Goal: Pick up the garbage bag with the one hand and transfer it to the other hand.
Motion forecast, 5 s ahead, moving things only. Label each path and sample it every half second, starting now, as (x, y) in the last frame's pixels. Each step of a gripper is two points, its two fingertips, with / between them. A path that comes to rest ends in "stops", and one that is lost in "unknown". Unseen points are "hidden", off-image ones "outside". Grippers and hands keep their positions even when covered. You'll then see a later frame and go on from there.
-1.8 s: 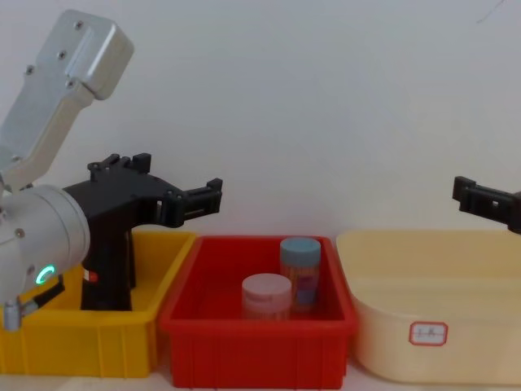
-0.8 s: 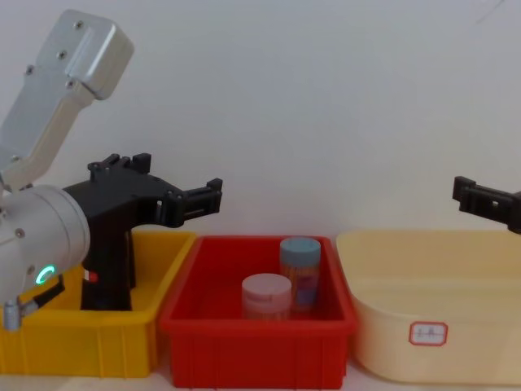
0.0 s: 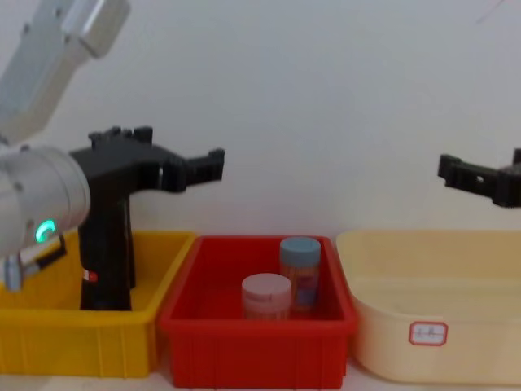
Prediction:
left gripper: (219, 165)/(145, 139) (155, 88)/(81, 72) (77, 103)/(15, 89) (71, 142)/(16, 125) (93, 181)/(41, 163) (113, 209)/(59, 188) (141, 219)/(86, 204) (139, 232)/(85, 217) (140, 237)/(86, 222) (142, 236)/(88, 222) (151, 235)/(97, 222)
right gripper: (443, 167)/(518, 160) (383, 103)/(448, 104) (340, 104)/(395, 108) (313, 121)/(367, 126) (288, 141)/(345, 146) (268, 165)/(326, 170) (252, 193)/(309, 195) (242, 221)/(296, 221) (244, 251)/(293, 246) (233, 266)/(282, 259) (229, 283)/(276, 275)

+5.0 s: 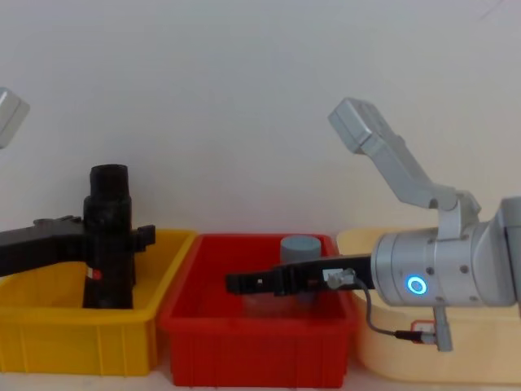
black garbage bag roll: (108, 262) (110, 262) (112, 262) (117, 260) (125, 245) (153, 165) (208, 67) (294, 20) (392, 8) (445, 17) (465, 21)
pink-lidded toothpick jar: (267, 309) (267, 309) (265, 309) (262, 308) (262, 287) (290, 201) (370, 102) (435, 59) hidden hidden (519, 178)
left gripper: (151, 235)/(97, 222) (160, 234)/(106, 222) (159, 232)/(116, 223) (153, 229)/(129, 224) (159, 210)/(136, 204) (188, 122)/(163, 117) (241, 32)/(216, 30) (321, 0)/(295, 0) (411, 0)/(384, 0) (462, 0)/(435, 0) (481, 0)/(454, 0)
right gripper: (229, 283)/(276, 275) (230, 296)/(275, 286) (235, 297)/(270, 288) (237, 294)/(262, 287) (237, 269)/(262, 264) (268, 173)/(293, 171) (349, 73)/(373, 74) (414, 29)/(437, 32) outside outside outside

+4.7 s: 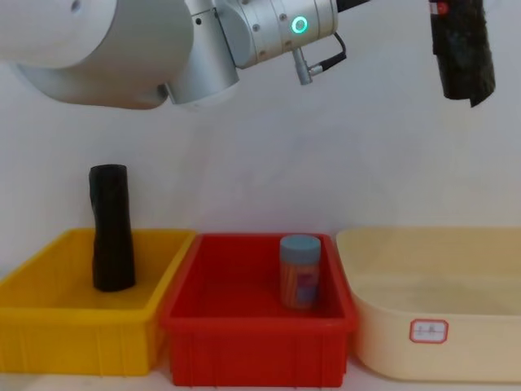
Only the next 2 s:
black garbage bag roll: (459, 20) (470, 22) (464, 43) (491, 292) (471, 292)
pink-lidded toothpick jar: hidden (519, 178) (519, 300) hidden hidden
left gripper: (475, 0)/(448, 0) (485, 0)/(457, 0) (493, 0)/(452, 0) (500, 0)/(440, 0) (500, 0)/(440, 0)

